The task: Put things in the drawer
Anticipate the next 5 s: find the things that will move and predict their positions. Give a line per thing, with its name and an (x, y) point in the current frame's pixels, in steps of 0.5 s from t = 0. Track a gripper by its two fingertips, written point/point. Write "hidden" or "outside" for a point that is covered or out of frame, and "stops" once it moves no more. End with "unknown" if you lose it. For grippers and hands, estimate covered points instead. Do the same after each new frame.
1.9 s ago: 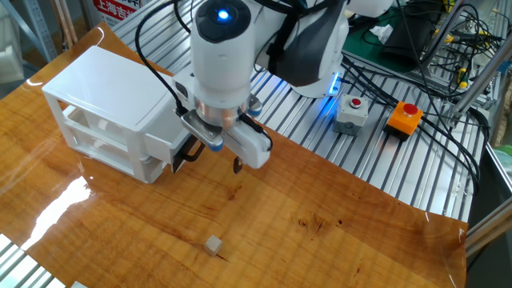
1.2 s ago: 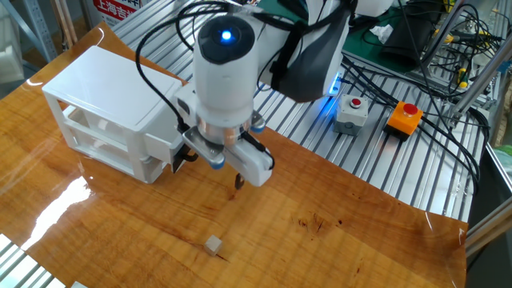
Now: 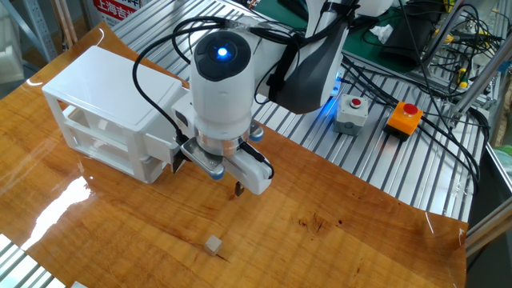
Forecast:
gripper: (208, 166)/(237, 191) (207, 166)/(237, 191) (208, 172)/(238, 197) (210, 187)/(239, 213) (209, 198)/(237, 225) (209, 199)/(237, 226) (206, 215)/(233, 243) (206, 219)/(233, 247) (204, 224)/(232, 250) (203, 228)/(231, 254) (203, 230)/(231, 255)

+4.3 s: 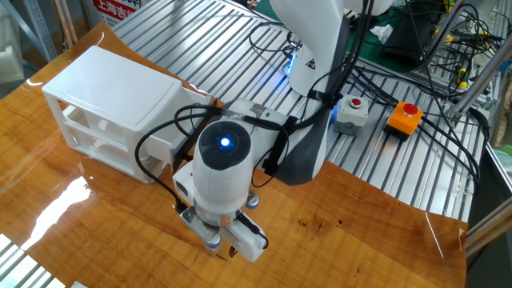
gripper: (203, 226)/(231, 252) (203, 229)/(231, 255) (203, 231)/(231, 256) (202, 233)/(231, 257) (202, 235)/(230, 259) (201, 236)/(230, 258) (201, 236)/(230, 258) (201, 236)/(230, 258) (201, 236)/(230, 258) (208, 241)/(222, 252) (212, 238)/(221, 245)

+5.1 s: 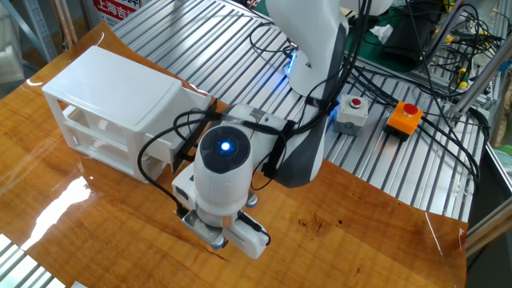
small wooden cube: hidden hidden (216, 223) (214, 214) (211, 203) (208, 192) (207, 188) (206, 188) (205, 186) (206, 182) (203, 161)
gripper: (213, 236)/(221, 243) (213, 226)/(222, 233) (213, 219)/(221, 226) (210, 204)/(218, 212) (209, 200)/(217, 207) (203, 186)/(211, 193) (202, 182)/(211, 189) (202, 181)/(210, 189) (202, 182)/(209, 189) (203, 175)/(210, 183) (203, 166)/(211, 173)

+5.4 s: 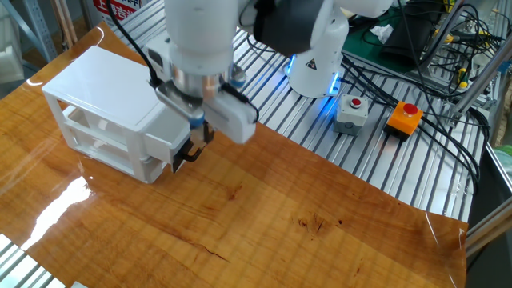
small wooden cube: (199, 137) (195, 125) (189, 121) (182, 119) (181, 119) (181, 119) (181, 116) (180, 112) (178, 110) (175, 112) (176, 114)
gripper: (197, 133)/(206, 140) (191, 120)/(201, 126) (183, 115)/(192, 121) (178, 114)/(188, 119) (178, 115)/(187, 120) (178, 114)/(187, 120) (181, 108)/(189, 114) (180, 103)/(189, 109) (174, 106)/(183, 111) stops

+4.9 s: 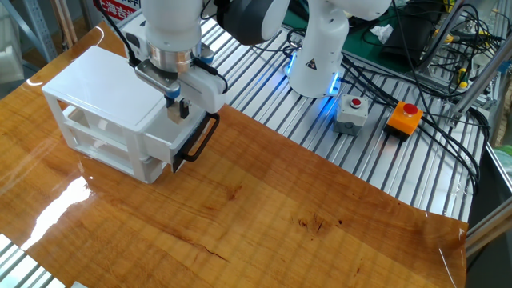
small wooden cube: (176, 114) (176, 114) (177, 116) (171, 130) stops
gripper: (173, 109)/(182, 114) (174, 109)/(182, 115) (174, 109)/(182, 115) (174, 109)/(182, 115) (163, 101)/(194, 122) (170, 98)/(200, 119) (179, 103)/(208, 126) (187, 111)/(216, 135) (190, 112)/(217, 137) (188, 113)/(219, 135) (192, 117)/(224, 137)

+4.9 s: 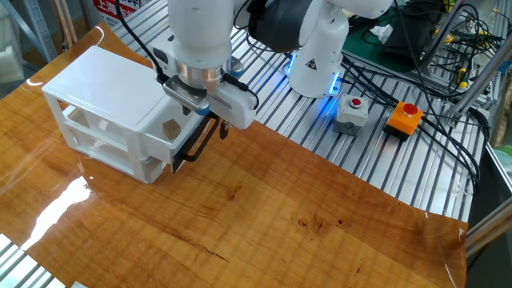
small wooden cube: (171, 130) (171, 130) (171, 130) (171, 130) (171, 130) (171, 130) (170, 129) (168, 128) (162, 126) (159, 124) (154, 122)
white drawer with black handle: (154, 117) (154, 117) (154, 117) (154, 117) (154, 117) (154, 117) (153, 116) (152, 115) (146, 113) (142, 111) (135, 108)
gripper: (190, 115)/(222, 135) (202, 123)/(233, 145) (210, 134)/(240, 157) (212, 141)/(242, 164) (213, 147)/(243, 170) (214, 147)/(243, 170) (213, 147)/(242, 169) (210, 145)/(239, 167) (204, 139)/(233, 161) (201, 138)/(230, 160) (192, 133)/(221, 155)

